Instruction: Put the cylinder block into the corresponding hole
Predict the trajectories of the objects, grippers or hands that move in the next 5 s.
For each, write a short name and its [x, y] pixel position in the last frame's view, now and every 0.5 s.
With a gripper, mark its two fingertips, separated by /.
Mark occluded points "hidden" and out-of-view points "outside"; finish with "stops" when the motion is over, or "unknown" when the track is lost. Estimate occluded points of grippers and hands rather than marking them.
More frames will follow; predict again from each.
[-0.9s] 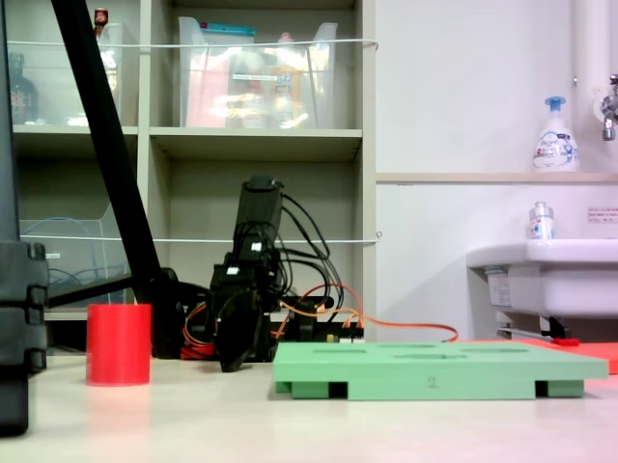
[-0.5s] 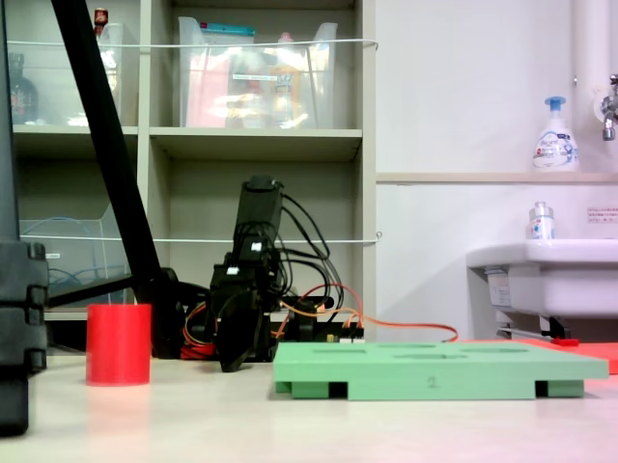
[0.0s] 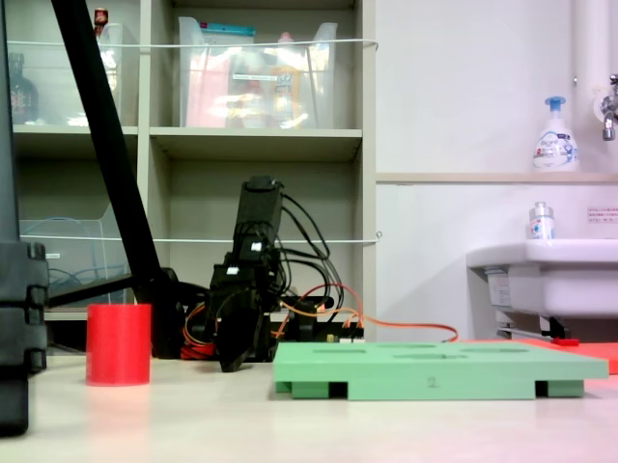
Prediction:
red cylinder block: [119, 344] [119, 344] [119, 344] [119, 344] [119, 344] [118, 344] [113, 344] [116, 344] [182, 267] [315, 269] [394, 285]
gripper: [239, 411]/[232, 372] [236, 373]/[238, 313] [208, 368]/[210, 281] [180, 385]/[180, 287] [150, 409]/[149, 304] [137, 424]/[134, 318] [123, 405]/[122, 329] [128, 405]/[126, 330] [215, 309]/[220, 234] [399, 294]/[403, 226] [408, 330]/[420, 265]

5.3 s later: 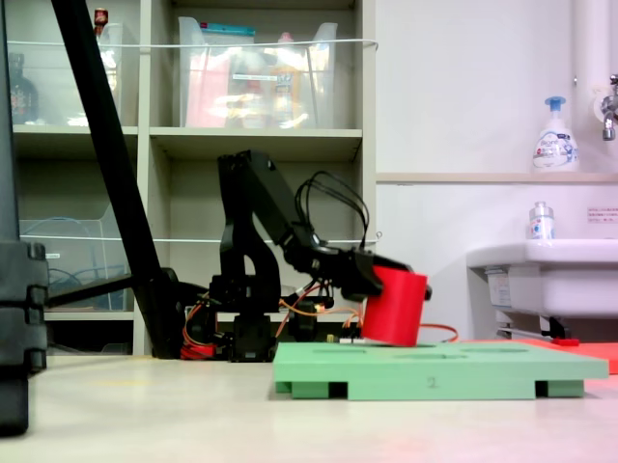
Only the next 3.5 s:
red cylinder block: [395, 307] [406, 321] [409, 338] stops
gripper: [405, 353]/[423, 290] [420, 370]/[441, 308] [407, 391]/[434, 324] [378, 382]/[406, 290] [346, 273]/[349, 213] [235, 373]/[231, 321] [242, 410]/[236, 374] [242, 411]/[236, 373]

